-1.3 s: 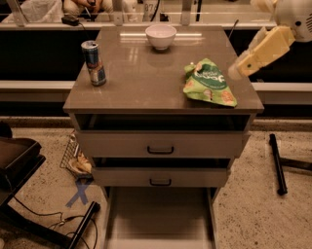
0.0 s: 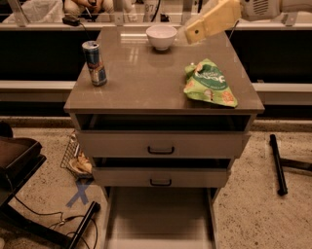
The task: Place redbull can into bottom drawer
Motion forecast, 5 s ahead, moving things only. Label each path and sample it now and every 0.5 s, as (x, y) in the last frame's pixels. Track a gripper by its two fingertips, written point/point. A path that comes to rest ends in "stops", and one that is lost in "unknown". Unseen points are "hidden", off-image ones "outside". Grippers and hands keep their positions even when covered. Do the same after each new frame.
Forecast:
Red Bull can: (95, 64) (95, 64) (95, 64) (95, 64) (95, 64) (95, 64) (94, 64) (94, 64) (94, 63) (93, 62) (93, 75)
robot gripper with yellow fingers: (181, 36)/(210, 0) (129, 43)/(162, 2) (94, 62)/(133, 20) (74, 78)/(115, 41) (72, 80)/(112, 46) (73, 77)/(109, 46) (75, 70)/(103, 48) (77, 62)/(97, 49) (78, 59)/(94, 49) (79, 57)/(94, 48) (77, 71)/(96, 60)

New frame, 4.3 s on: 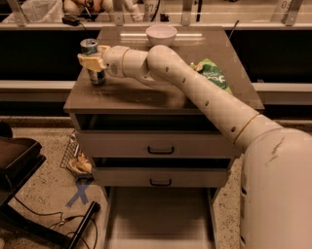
Red Bull can: (94, 62) (93, 68) (93, 89) (112, 133) (132, 154) (152, 164) (173, 174) (166, 187) (160, 201) (157, 221) (152, 223)
robot gripper with yellow fingers: (79, 57)/(94, 49) (78, 64)/(95, 54) (76, 86)/(97, 71) (95, 131)/(116, 115) (116, 152)/(135, 136) (137, 161)/(154, 147) (158, 170)/(174, 157) (154, 186)/(169, 172) (150, 201)/(164, 187) (147, 222)/(160, 207) (143, 223)/(155, 209)

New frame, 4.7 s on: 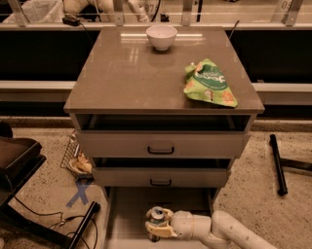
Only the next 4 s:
Red Bull can: (156, 224) (151, 222) (144, 219) (137, 213) (135, 210) (134, 210) (133, 211) stops
robot gripper with yellow fingers: (146, 225)/(158, 210) (141, 223)/(153, 208) (135, 220)/(145, 206) (129, 215)/(137, 203) (127, 212)/(135, 200) (126, 212)/(134, 201) (126, 213)/(133, 201) (125, 216)/(132, 200) (123, 225)/(130, 197)

